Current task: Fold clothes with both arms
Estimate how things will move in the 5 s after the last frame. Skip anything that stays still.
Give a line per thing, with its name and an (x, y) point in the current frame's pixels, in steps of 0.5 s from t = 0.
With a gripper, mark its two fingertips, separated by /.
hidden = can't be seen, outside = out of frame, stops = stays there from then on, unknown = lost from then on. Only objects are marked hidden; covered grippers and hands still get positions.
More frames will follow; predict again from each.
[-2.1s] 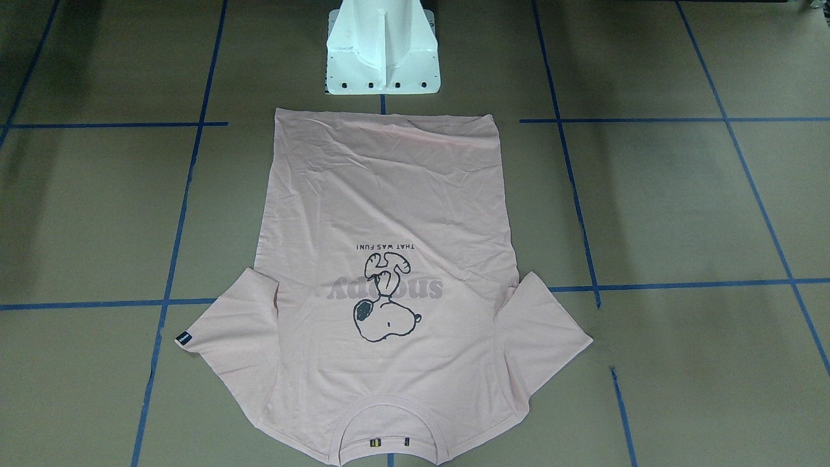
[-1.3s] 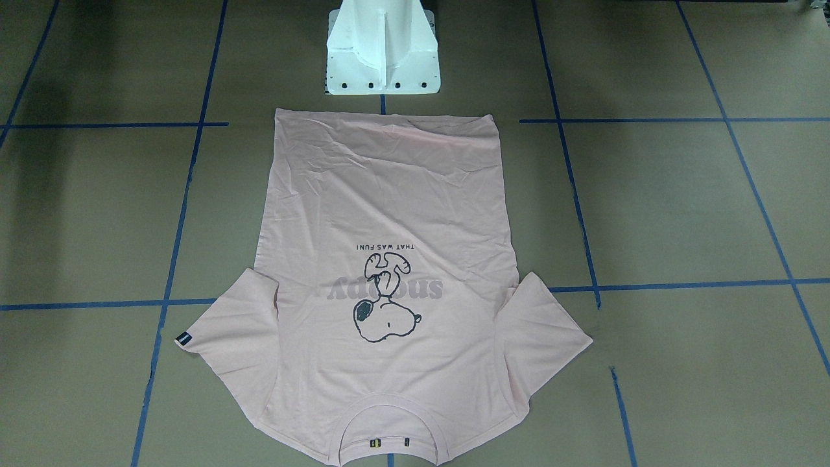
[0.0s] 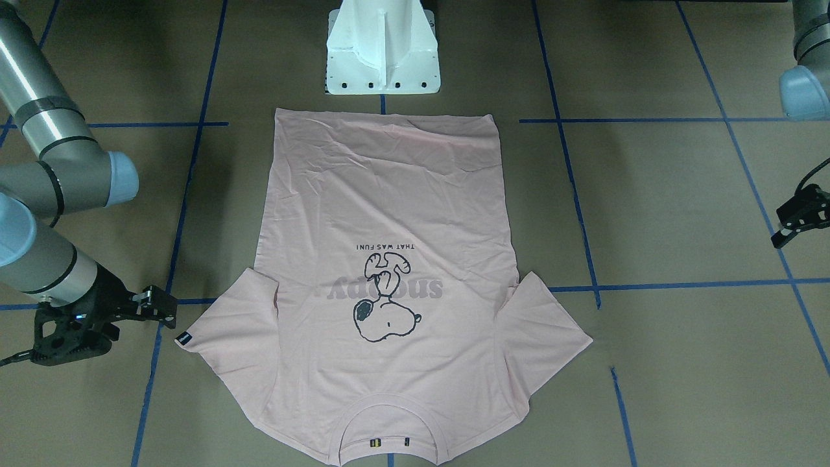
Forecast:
robot's left gripper: outside/(777, 245) outside/(775, 247) outside/(775, 248) outside/(775, 248) outside/(775, 247) outside/(776, 247) outside/(776, 248) outside/(776, 248) (829, 268)/(770, 256) (702, 285)/(651, 289) (626, 320)/(582, 330)
robot's right gripper: (173, 326)/(120, 338) (201, 332)/(150, 343) (206, 331)/(158, 342) (197, 336)/(174, 341) (195, 338)/(194, 338) (236, 306)/(235, 307) (301, 302)/(300, 303) (337, 343)/(333, 344) (370, 330)/(331, 340) (352, 292)/(297, 295) (263, 258)/(210, 257)

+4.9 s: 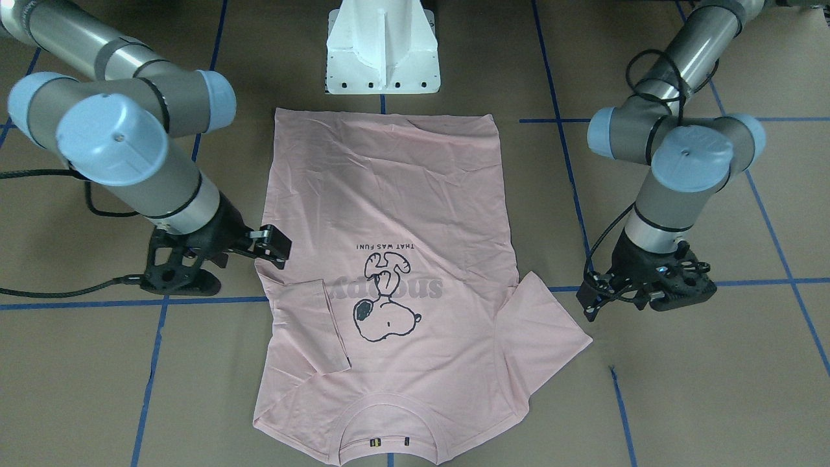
robot's left gripper: (632, 313)/(587, 323) (612, 338)/(568, 347) (603, 340)/(565, 347) (589, 343)/(571, 346) (566, 335)/(565, 335) (495, 321)/(495, 321) (451, 341)/(450, 341) (447, 331)/(422, 337) (477, 264)/(430, 267) (509, 202)/(464, 201) (515, 195)/(470, 195)
robot's right gripper: (274, 262)/(220, 261) (244, 256)/(191, 253) (241, 257)/(189, 254) (241, 257)/(189, 254) (240, 257)/(188, 255) (235, 257)/(183, 254) (234, 255)/(183, 252) (237, 251)/(187, 248) (250, 218)/(204, 218) (275, 153)/(234, 151) (295, 119)/(257, 115)

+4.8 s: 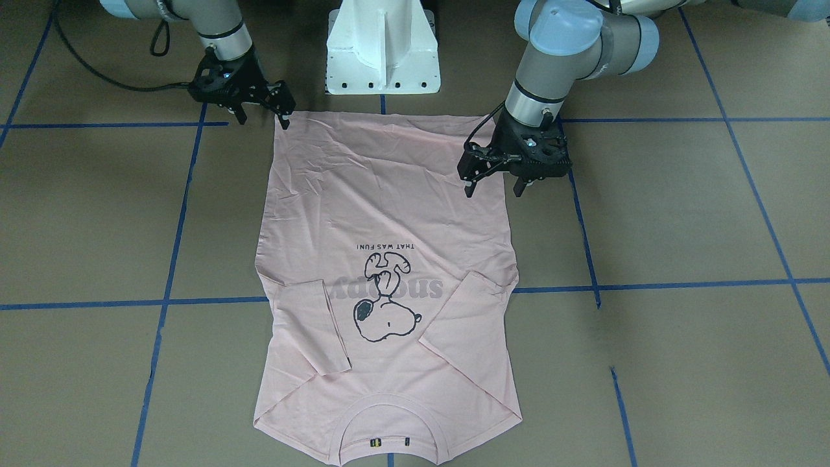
robot's left gripper: (514, 196)/(469, 196) (515, 195)/(470, 194) (513, 194)/(468, 193) (513, 193)/(468, 192) (513, 193)/(468, 192) (513, 193)/(468, 192) (512, 193)/(467, 192) (521, 190)/(477, 191) (525, 144)/(488, 153) (506, 118)/(473, 130) (505, 116)/(476, 128)
robot's right gripper: (287, 128)/(247, 124) (300, 120)/(261, 116) (301, 121)/(263, 116) (299, 119)/(264, 115) (297, 119)/(268, 115) (295, 119)/(269, 115) (284, 118)/(282, 117) stops

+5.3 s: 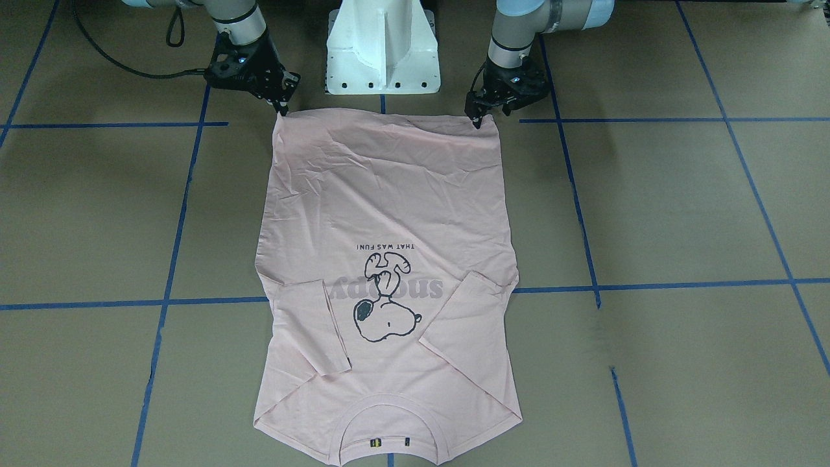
pink Snoopy T-shirt: (386, 292) (386, 292) (387, 291) (388, 277) (387, 249) (386, 221) (387, 228) (388, 237) (390, 248) (391, 257) (390, 261)
robot's left gripper: (504, 117)/(477, 128) (499, 119)/(481, 127) (490, 122)/(486, 123) (487, 116)/(486, 116) (489, 85)/(489, 85) (480, 51)/(479, 51) (477, 42)/(476, 42) (490, 87)/(489, 87) (506, 163)/(505, 164) (533, 233)/(532, 233) (534, 268)/(533, 268)
robot's right gripper: (285, 115)/(284, 115) (284, 115)/(283, 115) (283, 116)/(282, 116) (280, 115)/(279, 115) (268, 93)/(267, 93) (264, 42)/(263, 42) (265, 44)/(264, 44) (267, 123)/(266, 123) (268, 209)/(267, 209) (257, 269)/(256, 269) (262, 308)/(261, 308)

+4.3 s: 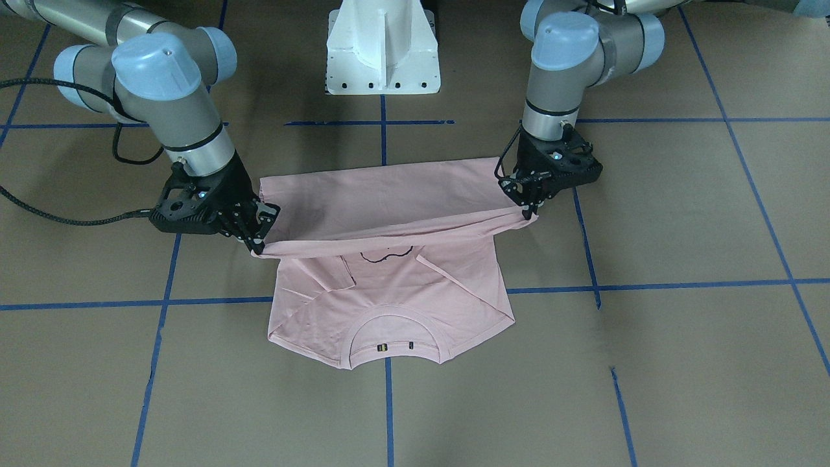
robot's left gripper: (527, 216)/(527, 216) (536, 260)/(535, 261) (529, 282)/(528, 282) (528, 289)/(527, 289) (526, 289)/(525, 289) (539, 283)/(512, 291) (541, 271)/(497, 282) (524, 253)/(480, 263) (520, 248)/(476, 257) stops
robot's right gripper: (261, 251)/(259, 251) (258, 298)/(257, 298) (262, 324)/(261, 324) (263, 325)/(262, 325) (273, 317)/(271, 317) (287, 318)/(260, 316) (284, 285)/(237, 285) (279, 226)/(236, 226) (285, 212)/(244, 212) (289, 206)/(249, 207) (287, 206)/(255, 206)

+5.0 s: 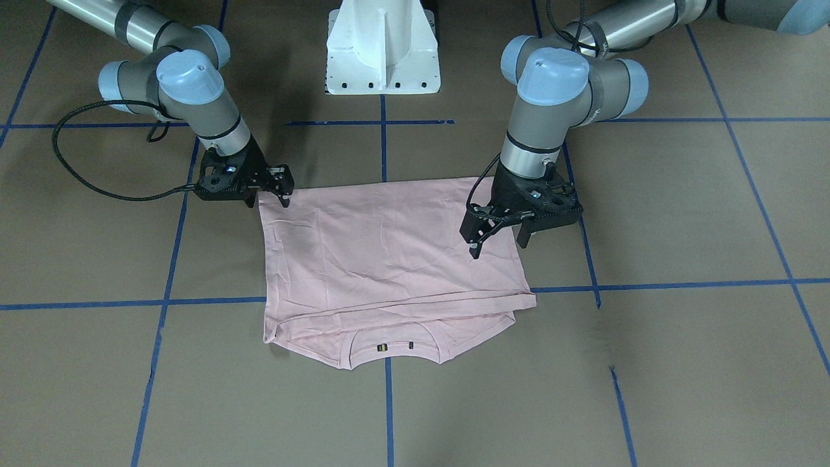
pink Snoopy T-shirt: (390, 266) (390, 266) (390, 266) (390, 266) (368, 250) (341, 224) (316, 198) stops
robot's left gripper: (519, 248)/(475, 257) (520, 248)/(476, 257) (519, 248)/(475, 257) (518, 247)/(474, 257) (517, 246)/(473, 254) (509, 239)/(465, 248) (492, 222)/(448, 229) (461, 163)/(423, 175) (453, 137)/(421, 153) stops
robot's right gripper: (287, 206)/(256, 206) (288, 202)/(258, 202) (284, 202)/(263, 202) (273, 201)/(272, 201) (254, 183)/(253, 183) (235, 135)/(234, 135) (231, 104)/(226, 104) (244, 106)/(213, 105) (258, 109)/(218, 110) stops

